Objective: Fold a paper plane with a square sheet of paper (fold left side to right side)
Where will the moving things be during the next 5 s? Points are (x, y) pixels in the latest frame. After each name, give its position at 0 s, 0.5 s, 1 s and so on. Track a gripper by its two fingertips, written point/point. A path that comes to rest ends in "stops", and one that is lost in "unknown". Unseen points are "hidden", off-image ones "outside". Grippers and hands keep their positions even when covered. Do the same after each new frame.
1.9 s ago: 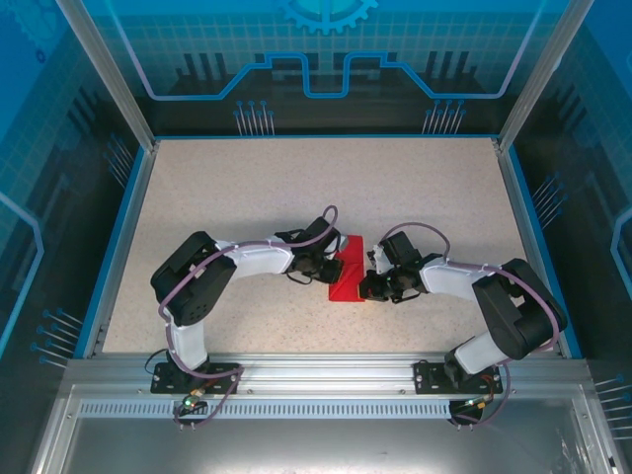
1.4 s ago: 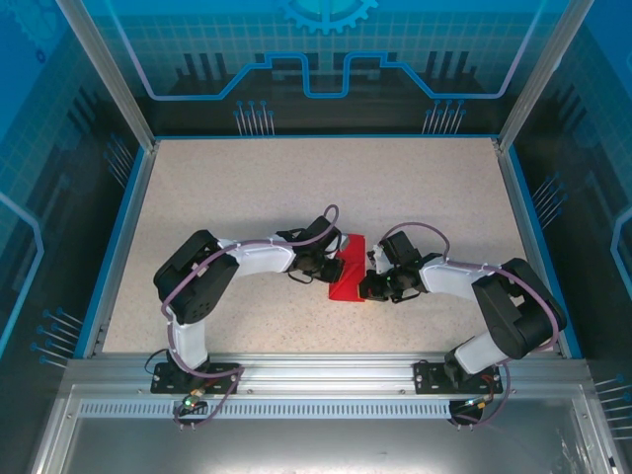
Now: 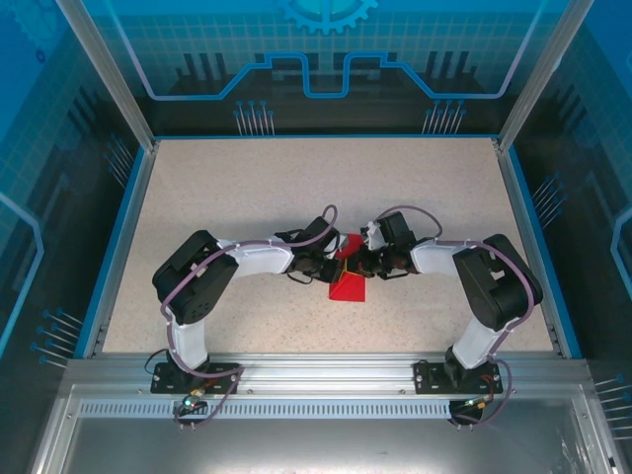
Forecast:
robot's left gripper: (337, 276)/(337, 276) (337, 276)/(337, 276) (330, 276)/(336, 278) (339, 278)/(344, 280) (340, 290)/(345, 291) (337, 294)/(341, 296) (330, 301)/(334, 302) (324, 298)/(328, 299) (333, 297)/(336, 298) stops
robot's right gripper: (345, 269)/(345, 269) (350, 274)/(350, 274) (350, 275)/(350, 275) (350, 275)/(350, 275) (350, 275)/(350, 275) (351, 275)/(351, 275) (351, 276)/(351, 276) (351, 276)/(351, 276) (352, 276)/(352, 276) (352, 277)/(352, 277) (347, 287)/(347, 287)

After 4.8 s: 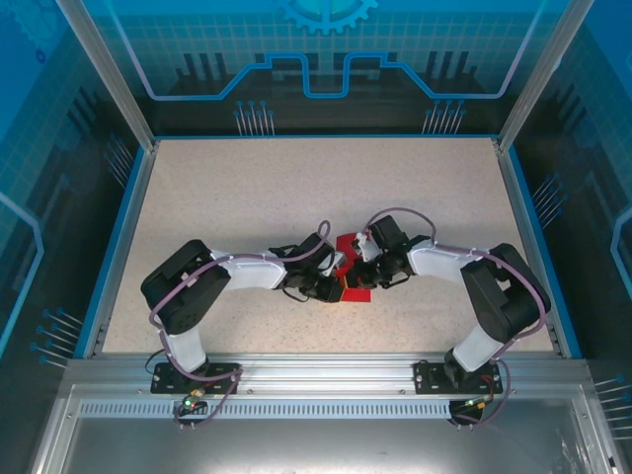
robot's right gripper: (347, 285)/(347, 285) (350, 287)/(350, 287) (359, 277)/(359, 277) (371, 266)/(371, 266) (376, 254)/(376, 254) (353, 277)/(353, 277) stops

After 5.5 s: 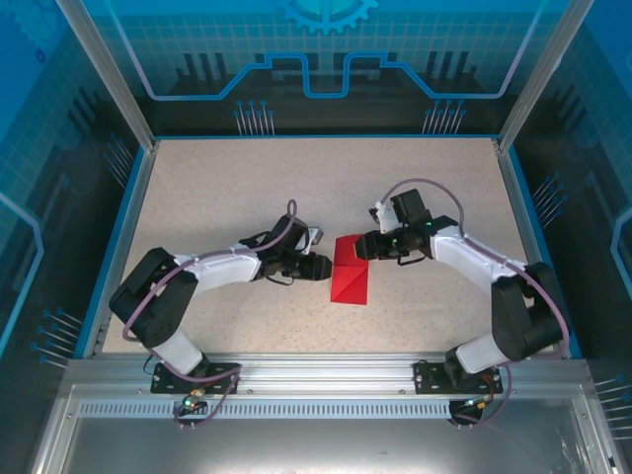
red folded paper: (351, 270) (351, 270) (351, 270) (354, 254) (359, 227) (344, 225) (339, 229) (329, 244) (313, 264) (315, 271) (321, 273)
robot's left gripper: (318, 272)/(330, 273) (334, 269)/(338, 269) (335, 268)/(337, 269) (332, 266)/(337, 266) (306, 243)/(329, 245) (320, 233)/(333, 235) (330, 235)/(332, 235) (324, 249)/(325, 249) (308, 269)/(310, 270) (325, 282)/(330, 284) (328, 280)/(343, 285)
robot's right gripper: (357, 252)/(369, 251) (360, 270)/(378, 272) (350, 265)/(365, 270) (348, 267)/(353, 268) (364, 231)/(364, 231) (350, 228)/(351, 228) (346, 228)/(346, 228) (385, 233)/(412, 235) (408, 251)/(440, 256) (406, 256)/(437, 261) (400, 260)/(429, 266)

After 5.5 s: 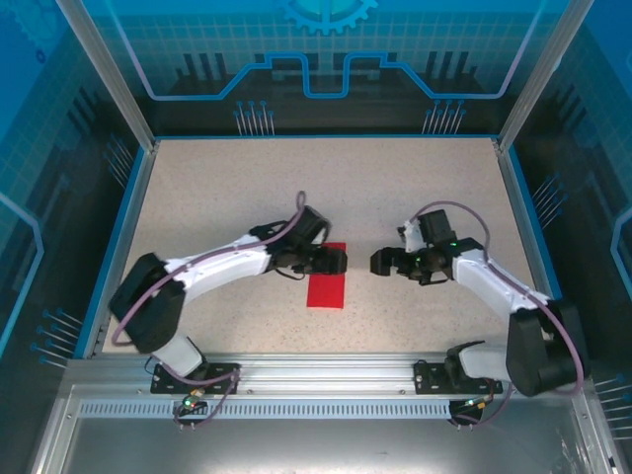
robot's left gripper: (318, 267)/(342, 267) (297, 276)/(318, 269) (302, 280)/(321, 273) (306, 281)/(318, 275) (313, 280)/(318, 278) (318, 278)/(319, 278) (317, 278)/(318, 278) (317, 278)/(318, 278) (318, 278)/(318, 278) (305, 276)/(316, 272) (329, 255)/(332, 254)
robot's right gripper: (373, 267)/(400, 272) (326, 246)/(346, 246) (324, 250)/(340, 250) (325, 250)/(340, 250) (324, 250)/(340, 249) (336, 250)/(357, 244) (341, 313)/(357, 291) (318, 313)/(328, 291) (322, 302)/(323, 300) (329, 299)/(329, 299) (335, 300)/(335, 300)

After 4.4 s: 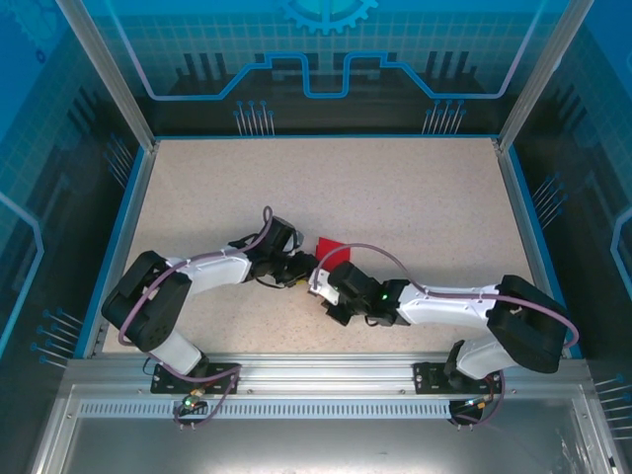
robot's left gripper: (309, 278)/(319, 274) (321, 258)/(325, 256) (337, 265)/(340, 265) (340, 266)/(342, 265) (340, 266)/(343, 265) (341, 266)/(343, 265) (341, 266)/(343, 265) (341, 266)/(343, 265) (341, 266)/(344, 265) (338, 261)/(348, 260) (331, 259)/(335, 258)
robot's right gripper: (326, 298)/(326, 298) (335, 300)/(335, 300) (338, 297)/(338, 297) (350, 291)/(350, 291) (355, 287)/(355, 287) (355, 287)/(355, 287) (355, 287)/(355, 287) (356, 286)/(356, 286) (356, 287)/(356, 287) (354, 286)/(354, 286) (351, 285)/(351, 285)

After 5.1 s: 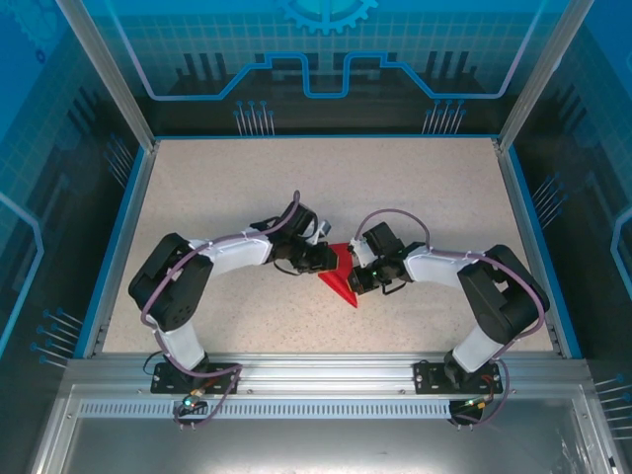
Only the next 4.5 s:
robot's left gripper: (332, 268)/(336, 267) (337, 277)/(341, 276) (338, 276)/(342, 275) (336, 281)/(340, 280) (332, 285)/(335, 284) stops
robot's right gripper: (351, 285)/(351, 285) (350, 285)/(350, 285) (350, 285)/(350, 285) (350, 285)/(350, 285) (350, 285)/(350, 285) (350, 278)/(358, 275) (342, 303)/(346, 302) (344, 307)/(348, 307) (349, 309)/(351, 309) (347, 302)/(347, 302)

